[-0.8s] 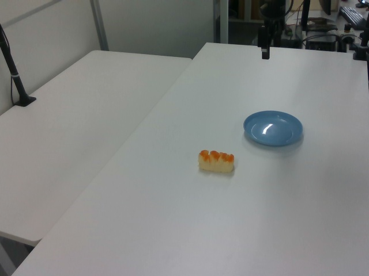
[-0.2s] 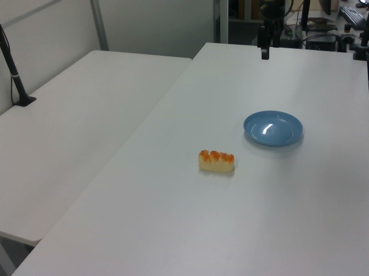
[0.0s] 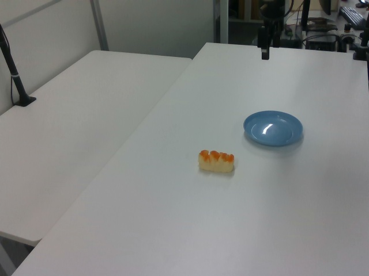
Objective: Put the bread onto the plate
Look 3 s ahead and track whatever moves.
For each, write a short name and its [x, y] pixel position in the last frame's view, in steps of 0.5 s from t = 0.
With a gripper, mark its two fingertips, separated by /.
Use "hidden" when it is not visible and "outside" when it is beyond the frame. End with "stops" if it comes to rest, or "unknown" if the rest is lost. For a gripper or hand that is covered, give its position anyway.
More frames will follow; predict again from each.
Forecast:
bread with orange top: [216, 162] [216, 162] [216, 162] [216, 162] [214, 156] [247, 120] [270, 128]
gripper: [276, 49]/[266, 60] [274, 53]/[264, 65] [240, 101]/[233, 116] [224, 147]/[214, 164] [216, 156]/[210, 165] [244, 115]/[242, 122] [272, 129]/[270, 136]

